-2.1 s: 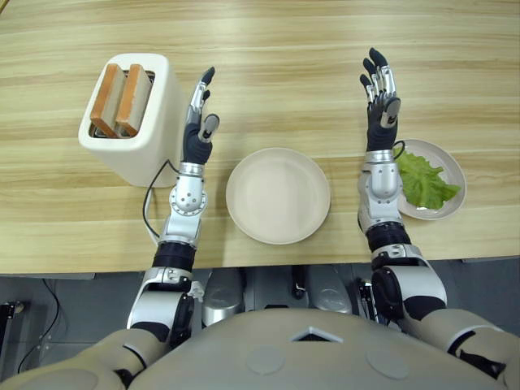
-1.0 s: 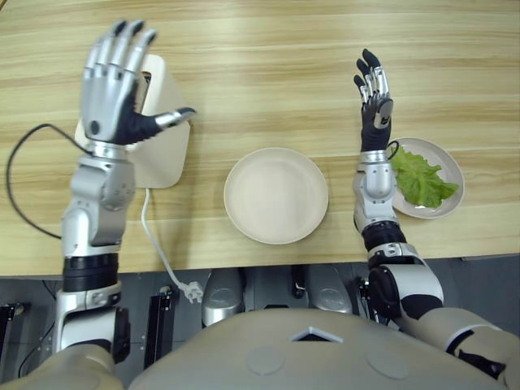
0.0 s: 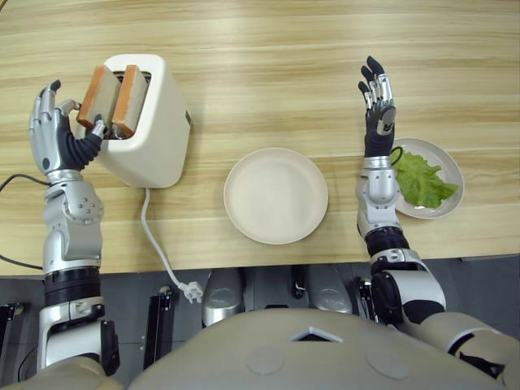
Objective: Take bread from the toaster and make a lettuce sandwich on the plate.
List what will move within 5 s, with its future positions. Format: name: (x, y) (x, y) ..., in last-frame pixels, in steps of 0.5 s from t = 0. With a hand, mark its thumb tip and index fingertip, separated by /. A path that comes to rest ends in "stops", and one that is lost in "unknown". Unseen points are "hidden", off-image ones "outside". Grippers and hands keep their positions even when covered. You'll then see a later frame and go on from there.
white bread slice: (102, 100) (106, 97) (65, 67) (61, 34) (253, 97) (281, 182) (289, 199) (286, 198) stops
left robot hand: (100, 116)/(82, 107) (106, 113)/(90, 103) (51, 41)/(29, 41) outside (248, 67)/(232, 54) (278, 155)/(267, 149) (284, 169)/(275, 161) (273, 154)/(263, 127) (247, 130)/(238, 89) (222, 112)/(212, 65) (205, 107)/(193, 63)
right robot hand: (389, 110)/(370, 57) (388, 110)/(369, 58) (384, 114)/(366, 58) (379, 110)/(361, 54) (410, 94)/(398, 33) (424, 97)/(414, 34) (416, 99)/(408, 36) (423, 101)/(416, 39) (462, 105)/(466, 41) (464, 133)/(479, 76) (420, 188)/(443, 149)

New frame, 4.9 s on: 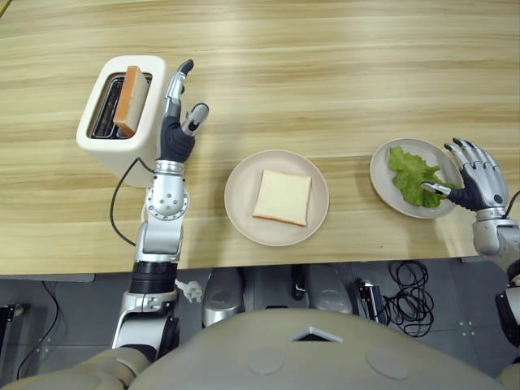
green lettuce leaf: (419, 178) (418, 177) (418, 174) (409, 165) (363, 131) (294, 156) (265, 196) (270, 195) (274, 192) stops
left robot hand: (204, 106)/(192, 61) (210, 111)/(199, 70) (217, 115)/(207, 76) (223, 118)/(214, 81) (222, 117)/(213, 82) (222, 114)/(212, 81) (222, 115)/(213, 83) (223, 116)/(214, 85) (222, 116)/(213, 85) (222, 117)/(213, 83) (182, 104)/(148, 43)
right robot hand: (422, 185)/(445, 145) (414, 197)/(436, 161) (420, 195)/(433, 169) (421, 182)/(424, 166) (383, 148)/(382, 132) (319, 163)/(312, 150) (288, 194)/(279, 184) (293, 195)/(277, 174) (300, 185)/(277, 147) (307, 166)/(288, 121) (321, 146)/(309, 88)

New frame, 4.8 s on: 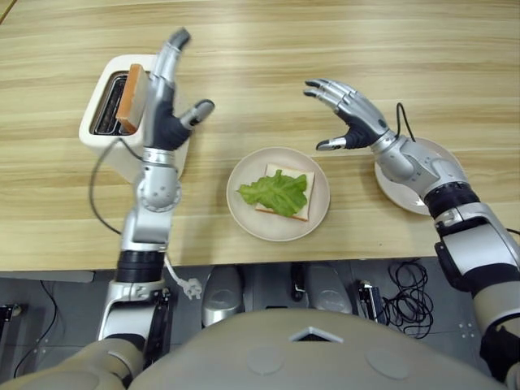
white bread slice: (136, 102) (134, 102) (133, 100) (131, 97) (117, 79) (108, 44) (167, 74) (264, 149) (283, 166) (282, 169) (281, 172)
left robot hand: (212, 104)/(187, 31) (138, 105)/(89, 61) (134, 101)/(99, 70) (129, 97)/(108, 79) (104, 62)/(90, 52) (86, 16)/(68, 13) (150, 44)/(135, 42) (261, 118)/(254, 112) (281, 135)/(276, 130) (279, 138)/(273, 135) (277, 141)/(271, 140)
right robot hand: (317, 147)/(304, 93) (327, 144)/(318, 81) (326, 146)/(317, 85) (324, 148)/(316, 89) (322, 149)/(315, 92) (329, 148)/(324, 83) (336, 164)/(323, 94) (338, 193)/(313, 123) (334, 203)/(305, 134) (328, 209)/(298, 142) (322, 214)/(291, 150)

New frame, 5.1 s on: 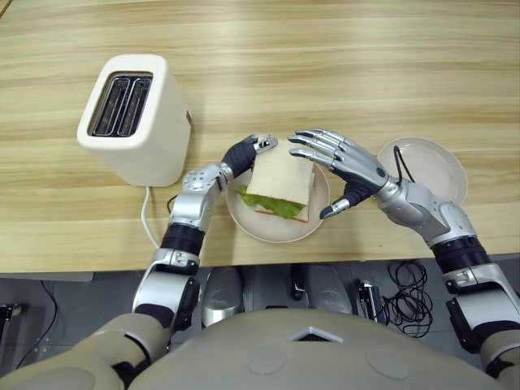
white bread slice: (285, 193) (285, 194) (285, 195) (283, 194) (282, 191) (281, 187) (280, 183) (280, 183) (284, 179) (294, 158) (301, 131)
white bread slice: (281, 172) (285, 188) (283, 188) (282, 189) (281, 186) (280, 181) (279, 176) (279, 176) (282, 174) (293, 151) (301, 121)
green lettuce leaf: (275, 195) (275, 197) (275, 197) (270, 194) (268, 191) (267, 186) (266, 182) (266, 182) (270, 179) (282, 156) (289, 127)
large beige plate: (278, 194) (279, 196) (279, 196) (276, 194) (274, 190) (274, 187) (274, 183) (274, 183) (278, 179) (290, 156) (297, 127)
left robot hand: (276, 141)/(271, 141) (282, 158)/(279, 154) (279, 160)/(275, 156) (275, 144)/(274, 140) (264, 126)/(261, 117) (248, 106)/(240, 90) (232, 86)/(219, 62) (236, 188)/(236, 168) (242, 240)/(250, 225) (253, 204)/(260, 191) (259, 170)/(264, 157)
right robot hand: (321, 215)/(289, 151) (320, 215)/(288, 152) (314, 250)/(277, 204) (308, 247)/(278, 205) (313, 218)/(294, 184) (325, 173)/(320, 148) (336, 128)/(345, 111) (336, 198)/(335, 181) (329, 235)/(321, 220) (319, 210)/(312, 197) (317, 181)/(311, 168)

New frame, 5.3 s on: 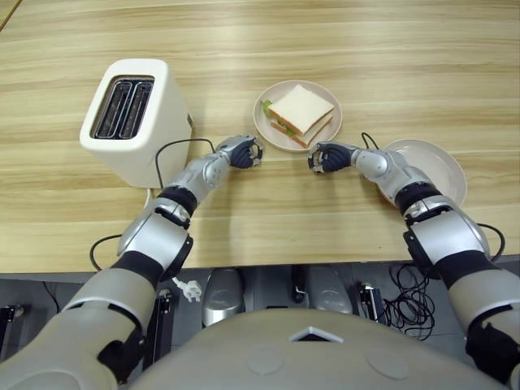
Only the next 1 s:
left robot hand: (258, 163)/(262, 148) (256, 126)/(255, 86) (206, 114)/(221, 66)
right robot hand: (314, 169)/(310, 156) (371, 123)/(340, 76) (383, 119)/(350, 45)

